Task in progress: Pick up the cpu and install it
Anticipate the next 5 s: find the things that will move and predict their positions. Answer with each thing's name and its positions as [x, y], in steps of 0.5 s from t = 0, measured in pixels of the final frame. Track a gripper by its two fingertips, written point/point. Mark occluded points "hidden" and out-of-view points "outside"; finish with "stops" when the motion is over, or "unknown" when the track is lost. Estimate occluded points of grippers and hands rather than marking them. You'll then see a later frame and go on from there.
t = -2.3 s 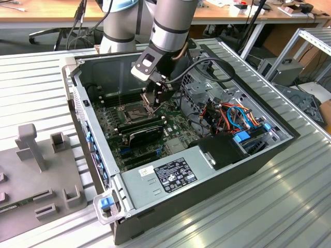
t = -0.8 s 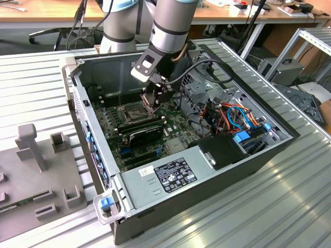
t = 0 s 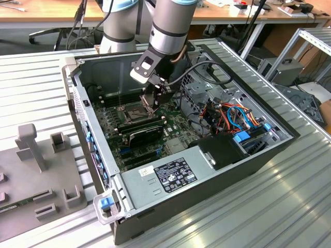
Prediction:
square silver CPU: [151, 100] [149, 100] [146, 101] [144, 102] [143, 102] stops
gripper: [156, 106]/[149, 95] [155, 107]/[148, 95] [153, 107]/[146, 96] [150, 108]/[144, 97] [149, 109]/[143, 97] stops

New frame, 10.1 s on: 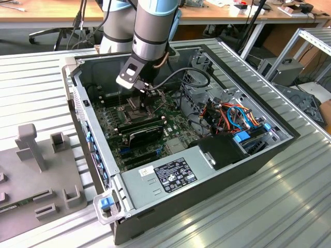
gripper: [142, 108]/[136, 97] [142, 108]/[136, 98] [142, 109]/[136, 98] [142, 110]/[136, 99] [142, 111]/[136, 100] [142, 113]/[136, 102] stops

